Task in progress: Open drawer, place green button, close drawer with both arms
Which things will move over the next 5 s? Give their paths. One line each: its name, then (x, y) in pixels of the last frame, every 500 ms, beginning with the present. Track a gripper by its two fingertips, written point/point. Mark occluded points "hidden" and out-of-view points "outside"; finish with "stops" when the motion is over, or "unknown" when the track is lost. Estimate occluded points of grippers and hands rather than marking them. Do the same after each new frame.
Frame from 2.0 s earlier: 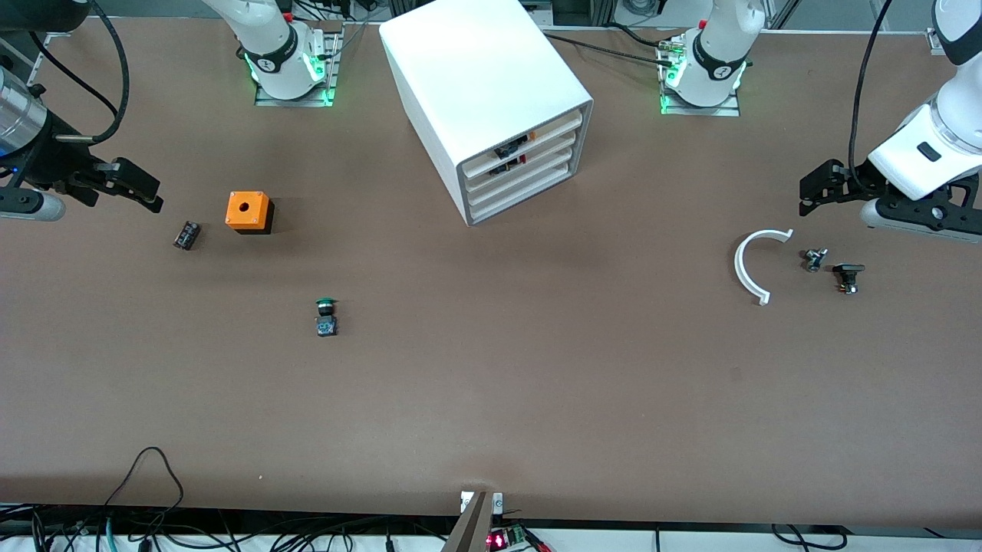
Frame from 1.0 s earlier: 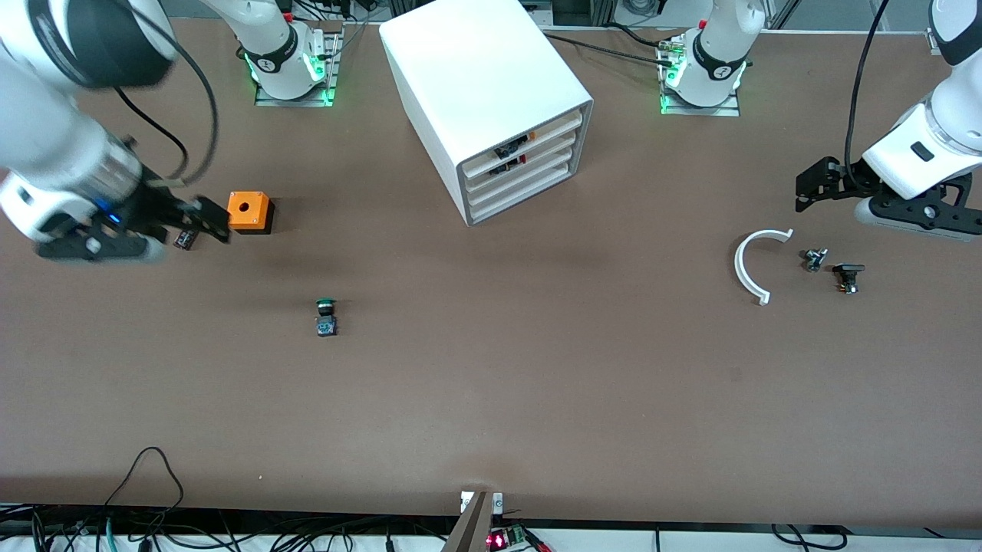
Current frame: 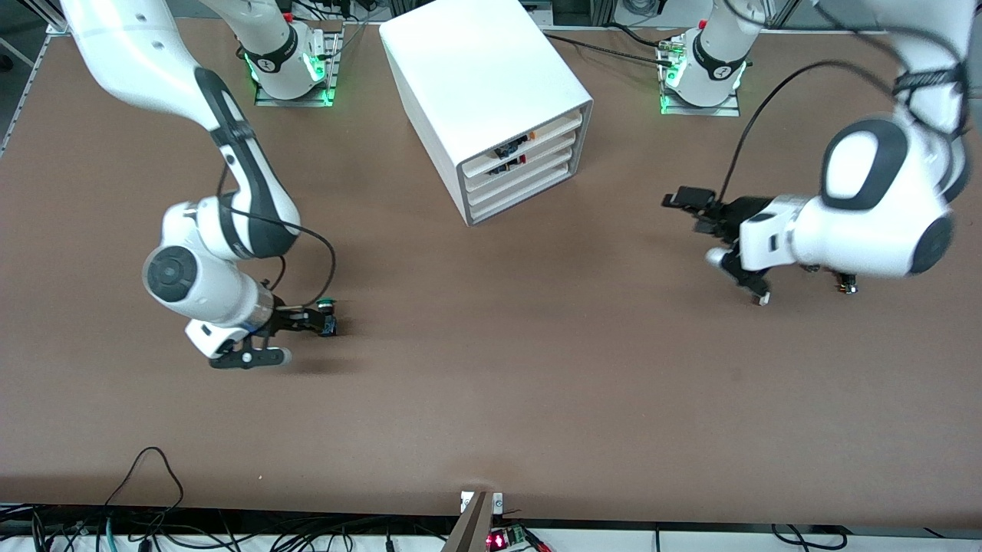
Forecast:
green push button: (327, 317) (327, 317) (326, 316) (320, 310) (317, 305) (361, 305) (435, 297) (479, 277) (522, 257) (548, 245) (548, 245)
white drawer: (500, 147) (500, 147) (500, 147) (500, 147) (500, 147) (502, 152) (523, 184) (530, 194) (536, 203) stops
robot's left gripper: (662, 201)/(691, 225) (607, 211)/(617, 235) (564, 186)/(571, 205) (544, 169)/(548, 183) (529, 167)/(531, 175) (532, 176)/(532, 179) (554, 214)/(555, 217) (573, 235)/(576, 243) (616, 243)/(624, 262) (656, 243)/(680, 259) (663, 240)/(704, 250)
robot's right gripper: (274, 332)/(317, 329) (307, 333)/(345, 329) (319, 333)/(336, 332) (315, 336)/(332, 334) (302, 319)/(320, 324) (342, 313)/(358, 326) (414, 304)/(427, 319) (494, 253)/(505, 268) (519, 247)/(527, 263) (531, 246)/(537, 261) (528, 239)/(541, 273)

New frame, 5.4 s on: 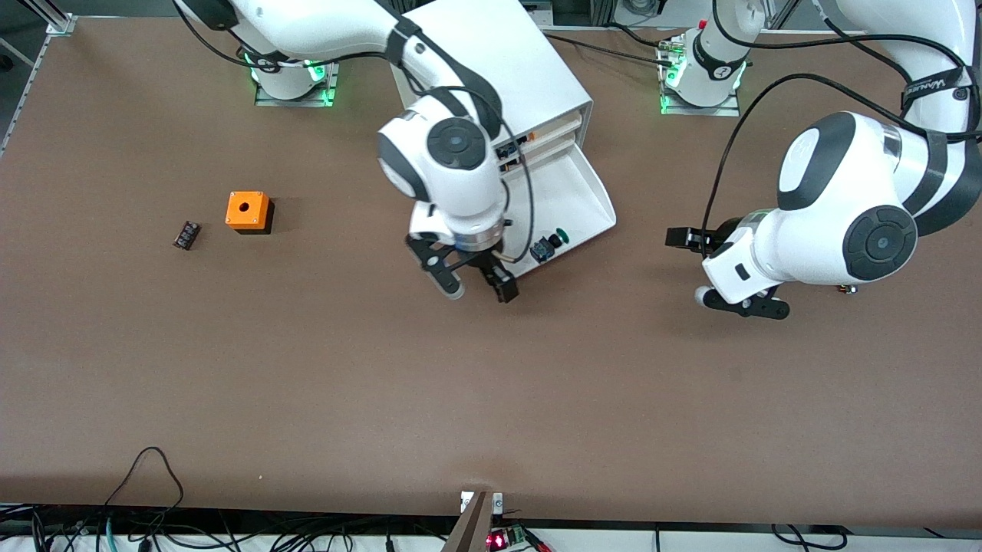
green push button: (548, 245) (548, 245) (548, 245) (548, 245) (547, 245) (538, 233) (524, 211) (512, 190) (508, 181) stops
white drawer: (540, 209) (540, 209) (540, 209) (540, 209) (540, 208) (531, 197) (516, 174) (505, 155) (500, 147) stops
robot's left gripper: (670, 240)/(719, 248) (685, 253)/(737, 259) (618, 291)/(664, 278) (569, 298)/(608, 283) (551, 274)/(588, 261) (541, 264)/(578, 251) (520, 234)/(557, 222) (504, 214)/(541, 202) (502, 201)/(539, 190) (504, 203)/(541, 192) (572, 244)/(616, 241)
robot's right gripper: (474, 263)/(502, 297) (355, 293)/(397, 317) (236, 292)/(284, 306) (180, 255)/(233, 261) (136, 206)/(192, 210) (123, 190)/(180, 194) (113, 191)/(171, 195) (98, 197)/(158, 201) (95, 197)/(155, 202) stops

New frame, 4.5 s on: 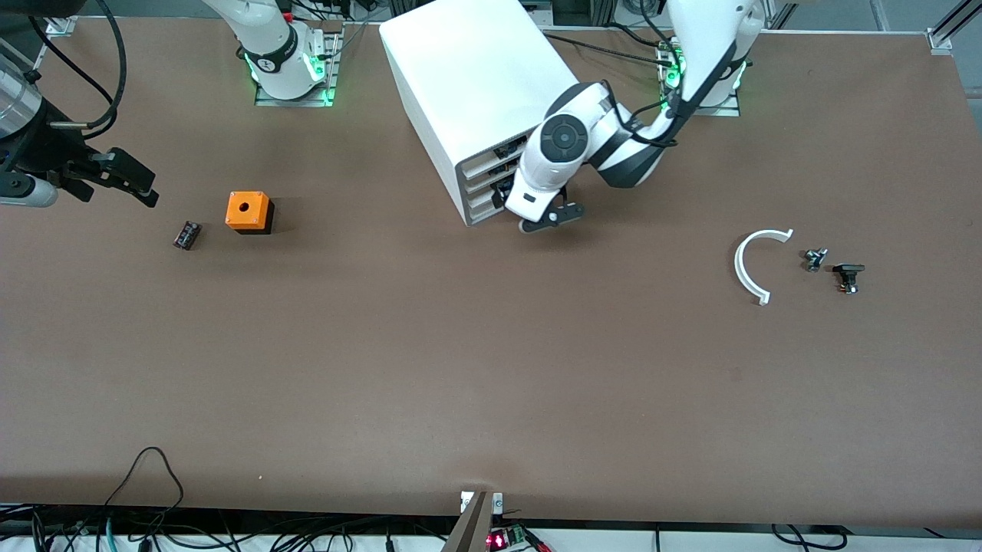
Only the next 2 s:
robot's left gripper: (504, 203)/(541, 192) (570, 244)/(614, 241) (662, 248)/(715, 257) (770, 240)/(829, 255) (804, 211)/(865, 225)

